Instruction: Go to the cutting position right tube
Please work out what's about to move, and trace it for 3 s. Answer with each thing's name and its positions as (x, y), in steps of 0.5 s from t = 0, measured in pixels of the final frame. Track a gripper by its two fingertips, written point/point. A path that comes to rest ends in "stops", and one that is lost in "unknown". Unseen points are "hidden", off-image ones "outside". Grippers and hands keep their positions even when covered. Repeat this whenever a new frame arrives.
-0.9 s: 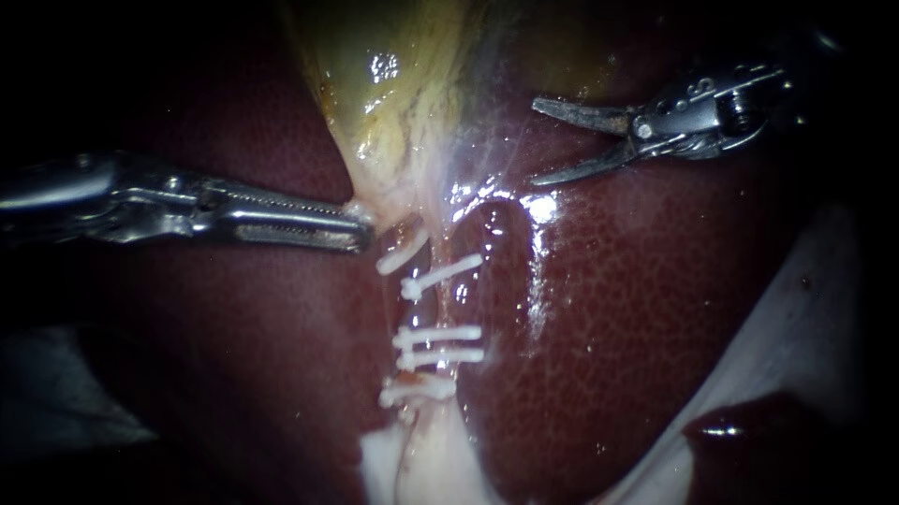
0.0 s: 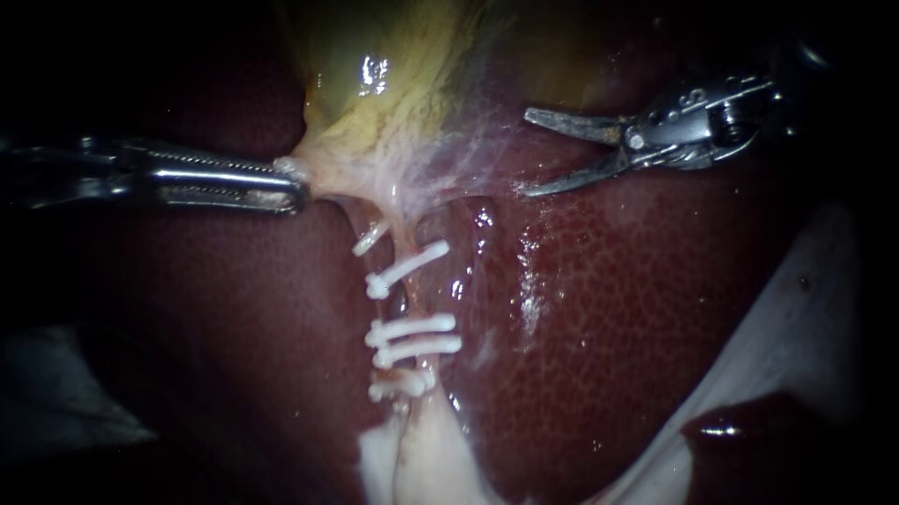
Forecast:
tissue tube with white clips: (414, 303) (414, 303) (414, 303) (414, 303) (412, 304) (400, 306) (395, 306)
right gripper: (525, 114)/(523, 192) (486, 182)/(486, 257) (447, 250)/(449, 322) (411, 285)/(421, 351) (374, 302)/(391, 363) (317, 295)/(334, 355) (306, 286)/(313, 342)

